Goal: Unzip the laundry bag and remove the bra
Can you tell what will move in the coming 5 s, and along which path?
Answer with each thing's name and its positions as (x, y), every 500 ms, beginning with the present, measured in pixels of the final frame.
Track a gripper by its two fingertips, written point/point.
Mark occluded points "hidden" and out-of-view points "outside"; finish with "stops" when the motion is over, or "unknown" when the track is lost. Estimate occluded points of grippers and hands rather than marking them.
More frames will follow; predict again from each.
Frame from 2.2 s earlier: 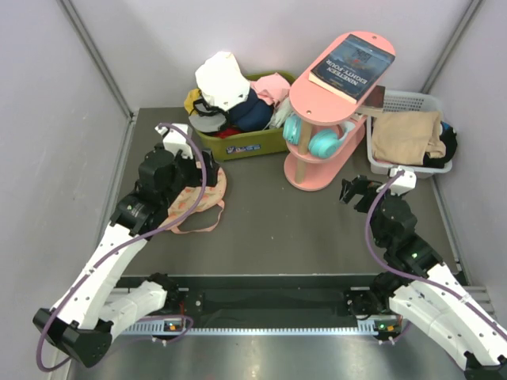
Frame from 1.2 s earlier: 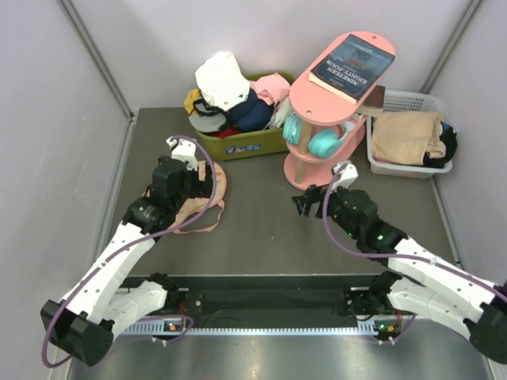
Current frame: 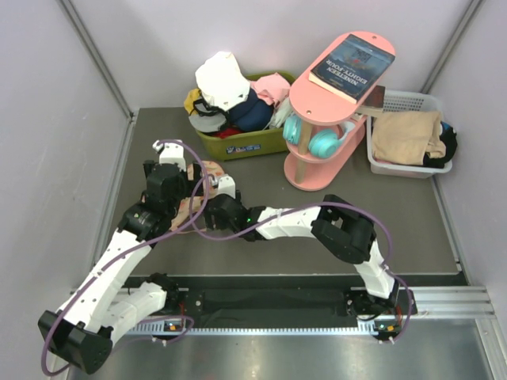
peach patterned laundry bag: (187, 197) (187, 197) (195, 202) (221, 215) (242, 218) (241, 218) (237, 216) (234, 211) stops
robot's left gripper: (166, 177)/(197, 177) (165, 177)/(196, 177) (165, 177)/(196, 177) (169, 178)/(199, 178) (191, 188)/(218, 187) (197, 215)/(222, 209) (208, 227)/(230, 221) (218, 234)/(236, 227) (241, 239)/(259, 236) (233, 221)/(254, 219) (233, 204)/(256, 200)
robot's right gripper: (206, 219)/(226, 213) (212, 219)/(221, 216) (226, 218)/(226, 218) (283, 213)/(283, 213) (288, 211)/(306, 209) (268, 225)/(286, 221) (257, 222)/(275, 217) (246, 206)/(264, 201) (242, 187)/(259, 182) (266, 175)/(286, 170) (263, 240)/(279, 234)

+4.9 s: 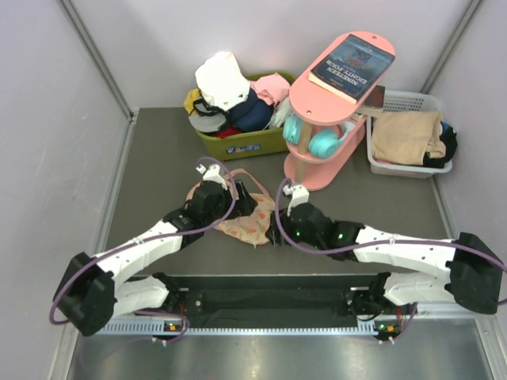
robot's left gripper: (233, 206)/(256, 202) (236, 200)/(256, 191) (235, 203)/(253, 193) (234, 201)/(252, 191) (233, 201)/(251, 190) (229, 197)/(248, 188) (216, 229)/(237, 222) (224, 239)/(240, 230) (235, 231)/(235, 231) (236, 228)/(236, 228) (237, 226)/(237, 226)
robot's right gripper: (267, 233)/(284, 227) (250, 251)/(262, 248) (246, 247)/(256, 245) (250, 246)/(257, 245) (253, 247)/(257, 246) (256, 247)/(256, 247) (254, 245)/(254, 245) (248, 245)/(248, 245) (245, 243)/(245, 243) (254, 243)/(254, 243) (260, 241)/(260, 241)

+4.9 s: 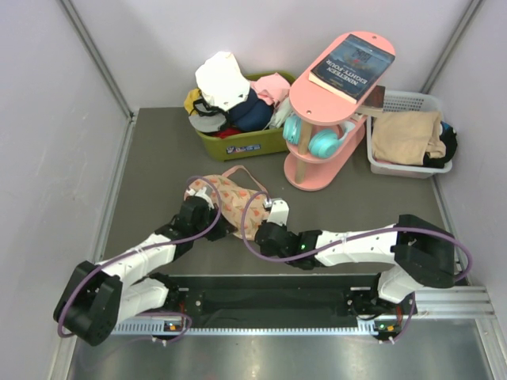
peach patterned laundry bag: (230, 207) (239, 209) (251, 212) (249, 213) (251, 211) (249, 209) (247, 207) (244, 210) (241, 210) stops
robot's left gripper: (236, 229)/(236, 229) (243, 220)/(244, 220) (220, 233)/(238, 229) (222, 243)/(233, 237) (228, 236)/(230, 235) (227, 232)/(228, 231) (223, 228)/(225, 227) (213, 230)/(230, 224) (213, 236)/(220, 233) (216, 236)/(216, 236) (216, 236)/(216, 236)
robot's right gripper: (260, 241)/(260, 241) (253, 250)/(253, 250) (237, 254)/(237, 254) (229, 252)/(229, 252) (228, 252)/(228, 252) (235, 253)/(235, 253) (243, 252)/(243, 252) (234, 251)/(234, 251) (222, 250)/(222, 250) (222, 250)/(222, 250) (238, 250)/(238, 250)

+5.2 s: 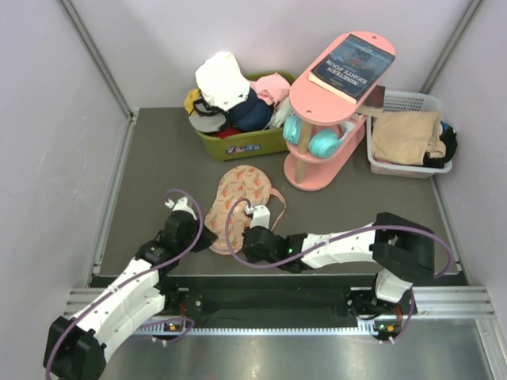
peach patterned laundry bag: (238, 210) (237, 209) (237, 209) (237, 208) (241, 210) (245, 211) (248, 211) (249, 214) (247, 217) stops
robot's left gripper: (215, 236)/(215, 236) (222, 234)/(222, 234) (203, 228)/(224, 222) (201, 244)/(222, 233) (211, 242)/(215, 240) (214, 240)/(215, 240) (214, 235)/(215, 234) (200, 225)/(222, 217) (198, 238)/(217, 229) (210, 230)/(210, 230) (209, 228)/(209, 228)
robot's right gripper: (243, 248)/(243, 248) (250, 246)/(250, 246) (232, 248)/(232, 248) (220, 245)/(220, 245) (220, 245)/(220, 245) (228, 247)/(228, 247) (244, 241)/(244, 241) (231, 242)/(231, 242) (219, 242)/(219, 242) (219, 241)/(219, 241) (229, 243)/(229, 243)

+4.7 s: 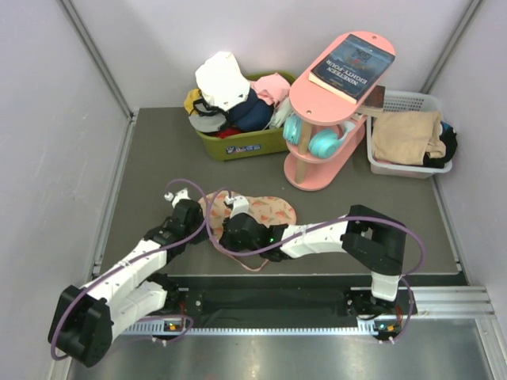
peach patterned laundry bag: (247, 218) (247, 218) (248, 217) (246, 216) (244, 215) (242, 214) (241, 214) (237, 213) stops
robot's left gripper: (210, 230)/(210, 230) (208, 226)/(208, 226) (209, 223)/(209, 223) (209, 222)/(209, 222) (205, 221)/(205, 221) (205, 221)/(205, 221) (194, 217)/(214, 209) (198, 236)/(217, 225) (214, 236)/(222, 230) (220, 232)/(220, 232) (220, 232)/(220, 232)
robot's right gripper: (220, 242)/(220, 242) (235, 241)/(235, 241) (240, 238)/(240, 238) (244, 240)/(244, 240) (259, 245)/(259, 245) (268, 242)/(268, 242) (262, 245)/(262, 245) (237, 249)/(237, 249) (229, 249)/(229, 249) (229, 249)/(229, 249) (249, 250)/(249, 250)

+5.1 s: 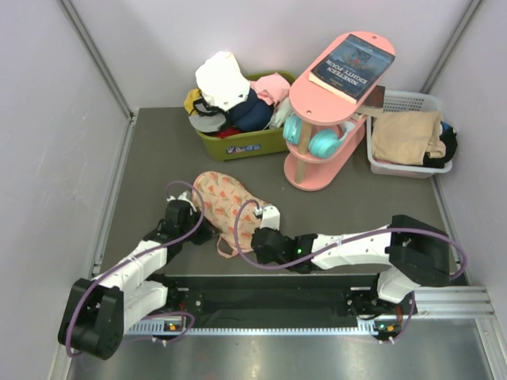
peach patterned laundry bag: (233, 211) (234, 209) (243, 205) (245, 210) (245, 209) (245, 208) (245, 208) (245, 206) (243, 203) (242, 203) (240, 200)
robot's left gripper: (220, 231)/(220, 231) (219, 230)/(219, 230) (221, 217)/(222, 217) (206, 220)/(225, 213) (204, 235)/(219, 227) (220, 238)/(221, 237) (220, 236)/(221, 236) (219, 232)/(219, 232) (217, 228)/(218, 228) stops
robot's right gripper: (256, 249)/(256, 249) (267, 239)/(267, 239) (257, 251)/(257, 251) (230, 256)/(230, 256) (228, 250)/(228, 250) (228, 250)/(228, 250) (230, 250)/(230, 250) (249, 254)/(249, 254) (254, 247)/(254, 247) (256, 248)/(256, 248) (271, 234)/(271, 234)

